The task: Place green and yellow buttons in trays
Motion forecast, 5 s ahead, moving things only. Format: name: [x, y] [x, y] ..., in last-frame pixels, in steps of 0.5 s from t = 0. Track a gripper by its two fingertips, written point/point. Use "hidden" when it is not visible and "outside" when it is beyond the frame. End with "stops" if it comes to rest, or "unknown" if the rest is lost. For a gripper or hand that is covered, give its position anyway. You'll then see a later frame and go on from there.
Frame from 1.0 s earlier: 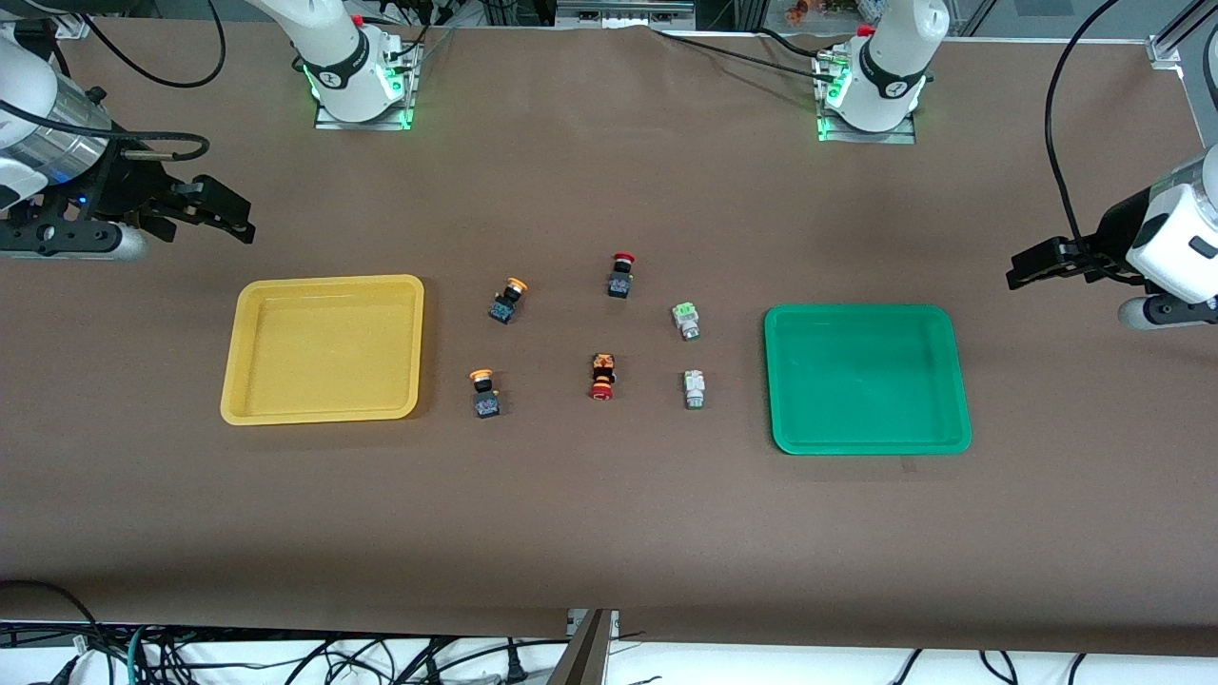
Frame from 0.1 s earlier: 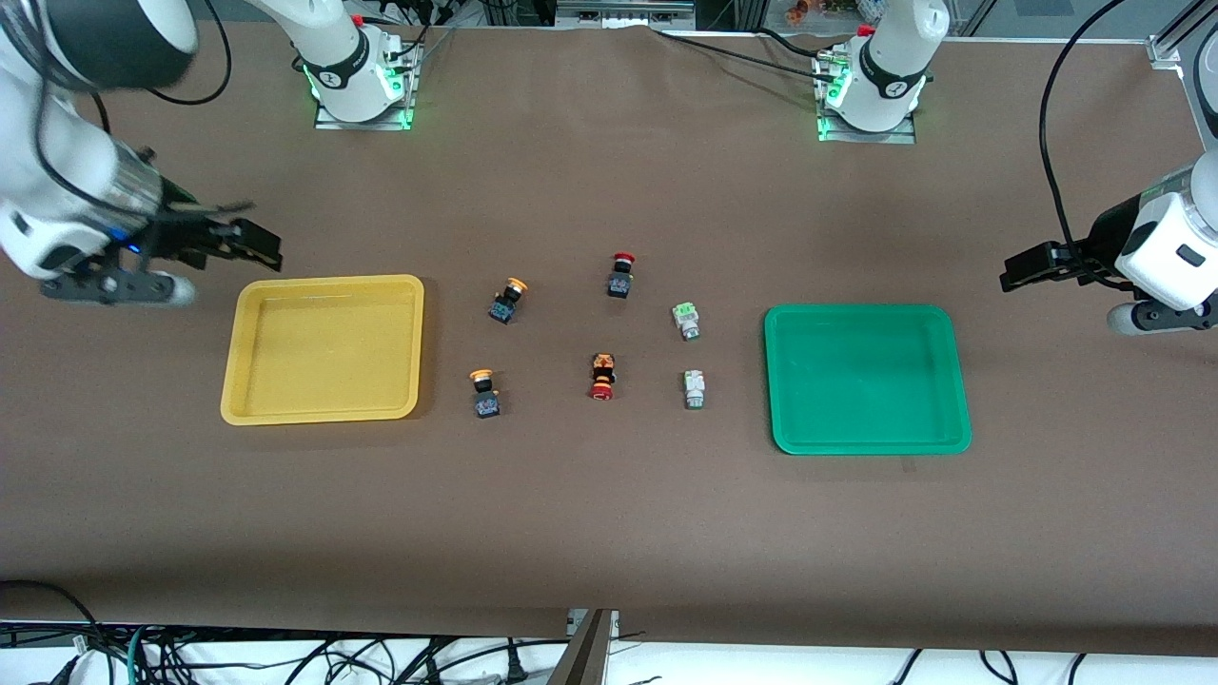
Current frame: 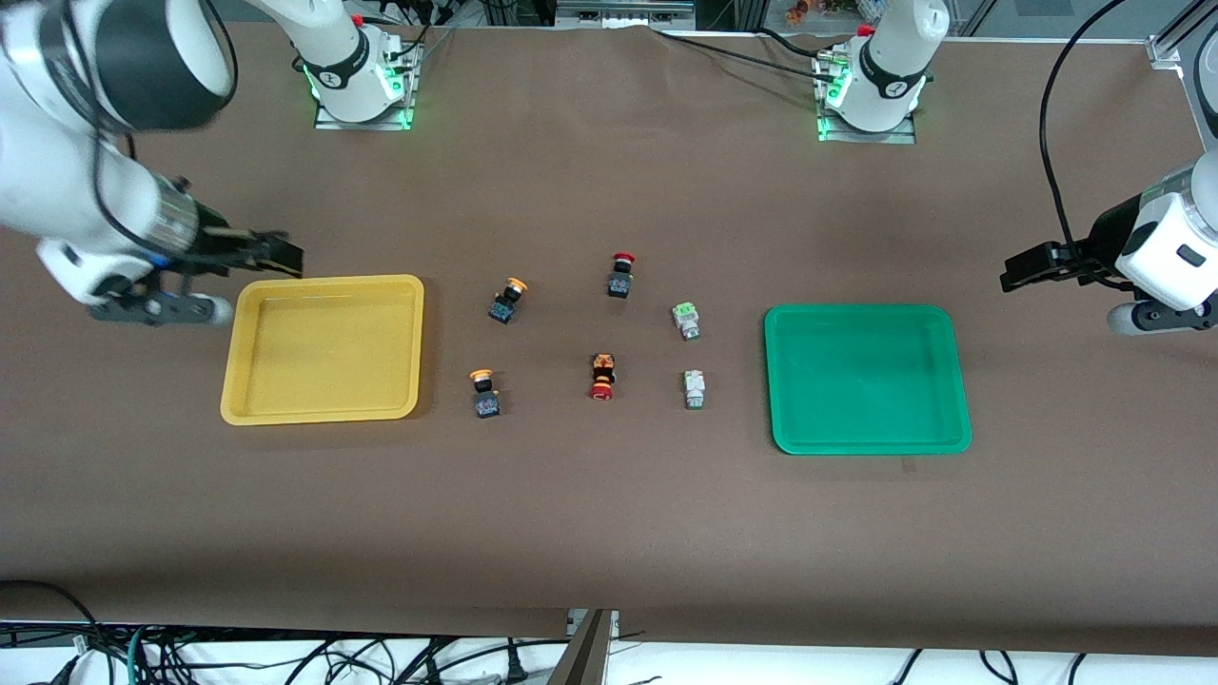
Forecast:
yellow-capped black button: [483, 392] [483, 392] [483, 392] [483, 392] [449, 388] [376, 370] [333, 344] stops
yellow-capped black button: [506, 301] [506, 301] [506, 301] [506, 301] [506, 301] [506, 301] [506, 301] [506, 301] [506, 301] [506, 301] [460, 308]
green and white button: [685, 320] [685, 320] [685, 320] [685, 320] [685, 320] hidden hidden [849, 342] hidden hidden hidden
robot's left gripper: [1005, 284]/[1075, 277] [917, 321]/[981, 315] [743, 369]/[798, 357] [696, 358]/[746, 348] [674, 343]/[720, 331] [676, 334]/[701, 327] [706, 340]/[721, 337] [838, 354]/[853, 357] [812, 358]/[849, 362] [711, 386]/[761, 379] [687, 402]/[735, 391]
robot's right gripper: [227, 269]/[294, 271] [353, 340]/[411, 338] [442, 386]/[492, 382] [463, 392]/[507, 388] [466, 386]/[486, 385] [337, 359]/[359, 356] [326, 335]/[352, 332] [360, 316]/[409, 321] [465, 297]/[508, 313] [492, 289]/[529, 305] [478, 299]/[497, 306]

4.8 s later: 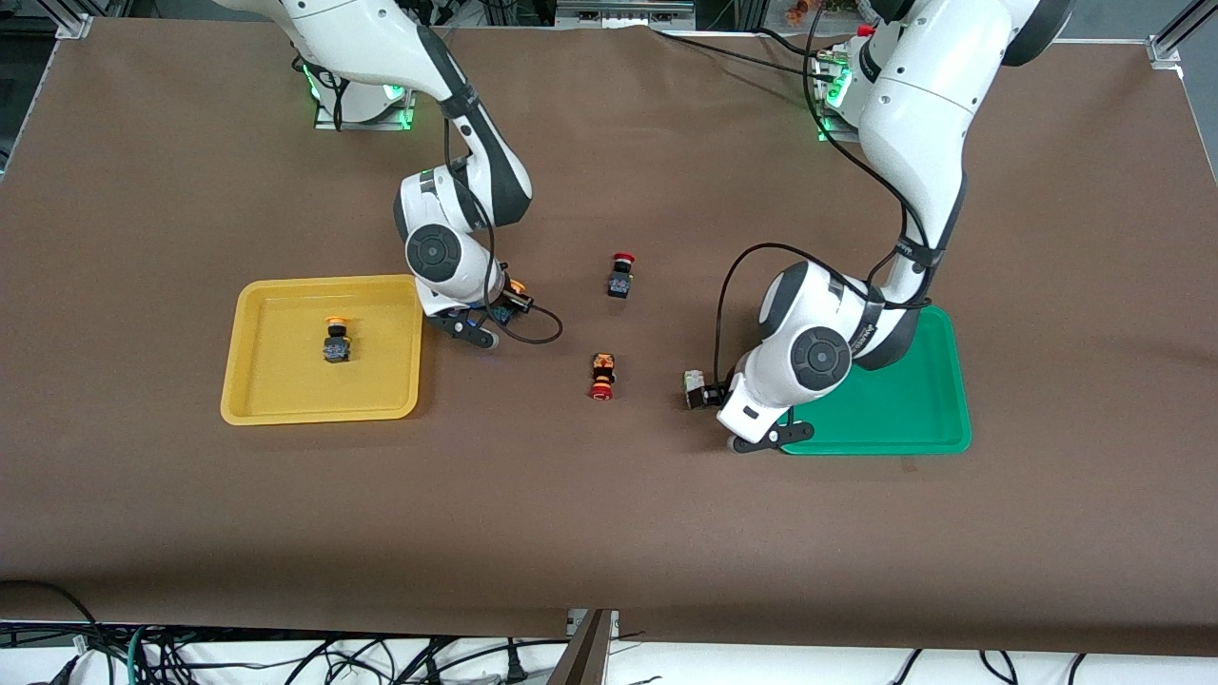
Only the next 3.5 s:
yellow-capped black button: [506, 301] [390, 319] [379, 327] stops
white-bodied button: [695, 388] hidden hidden hidden [910, 382] [911, 378] stops
robot's left gripper: [700, 402]/[748, 392] [668, 390]/[715, 382] [686, 390]/[703, 388] [797, 397]/[817, 399] [894, 384]/[913, 390] [909, 367]/[929, 373] [973, 321]/[1041, 325] [1047, 256]/[1123, 251]
robot's right gripper: [498, 296]/[517, 304] [386, 309]/[407, 314] [364, 318]/[403, 322] [356, 309]/[408, 318] [287, 249]/[349, 252] [177, 187]/[248, 186] [164, 213]/[236, 211] [132, 213]/[209, 213]

